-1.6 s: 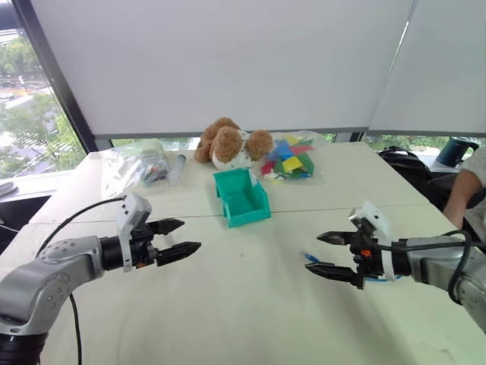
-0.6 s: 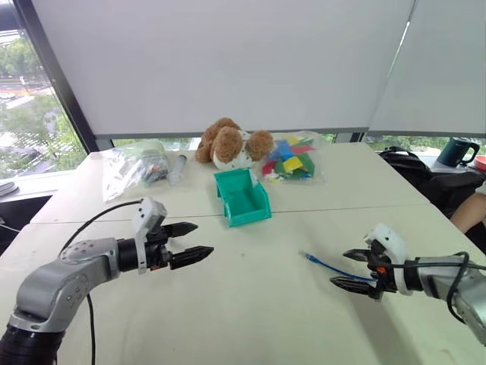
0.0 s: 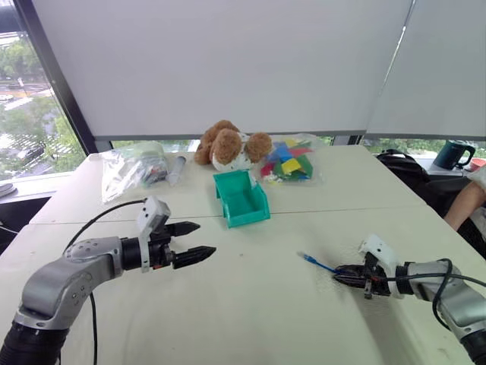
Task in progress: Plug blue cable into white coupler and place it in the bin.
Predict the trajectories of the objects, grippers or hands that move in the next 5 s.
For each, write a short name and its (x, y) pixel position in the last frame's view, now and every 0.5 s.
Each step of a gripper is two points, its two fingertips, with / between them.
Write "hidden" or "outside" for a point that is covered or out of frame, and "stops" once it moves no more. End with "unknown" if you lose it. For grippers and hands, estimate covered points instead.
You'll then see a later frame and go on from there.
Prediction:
blue cable: (350, 275) (302, 276) (264, 277) (265, 276) (267, 276) (276, 257) (294, 230) (292, 227) (295, 214) (289, 208) (284, 207)
left gripper: (200, 226)/(216, 249) (203, 240)/(216, 266) (206, 253)/(216, 281) (217, 262)/(222, 280) (228, 271)/(229, 280) (239, 260)/(239, 266) (251, 239)/(251, 246) (254, 238)/(253, 245) (247, 234)/(253, 253) (163, 205)/(184, 227) (149, 225)/(171, 238)
right gripper: (335, 269)/(332, 277) (288, 273)/(286, 278) (252, 275)/(251, 282) (263, 269)/(261, 294) (273, 264)/(271, 305) (273, 260)/(260, 280) (248, 237)/(245, 242) (250, 238)/(248, 242) (248, 236)/(246, 240) (244, 235)/(241, 238) (240, 238)/(237, 241)

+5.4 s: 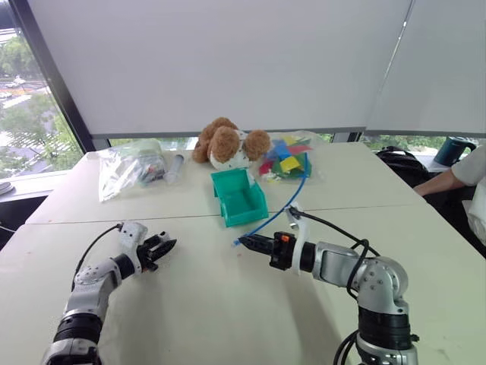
blue cable: (286, 206) (296, 196) (268, 216) (259, 220) (250, 224) (232, 228) (219, 240) (169, 294) (186, 241) (204, 188) (210, 161)
white coupler: (164, 237) (220, 246) (248, 272) (249, 273) (249, 274) (248, 274) (238, 280) hidden hidden (253, 218) (239, 202)
left gripper: (164, 236)/(177, 240) (222, 243)/(229, 251) (250, 271)/(255, 283) (250, 271)/(255, 283) (250, 271)/(255, 283) (249, 271)/(254, 283) (240, 278)/(245, 288) (217, 260)/(220, 294) (206, 250)/(213, 280) (195, 240)/(207, 267) (192, 232)/(207, 256)
right gripper: (241, 236)/(238, 240) (258, 236)/(256, 240) (252, 259)/(251, 263) (250, 263)/(248, 267) (250, 263)/(249, 268) (248, 264)/(247, 268) (238, 270)/(237, 275) (219, 290)/(221, 295) (230, 246)/(230, 251) (241, 202)/(240, 206) (230, 187)/(232, 192)

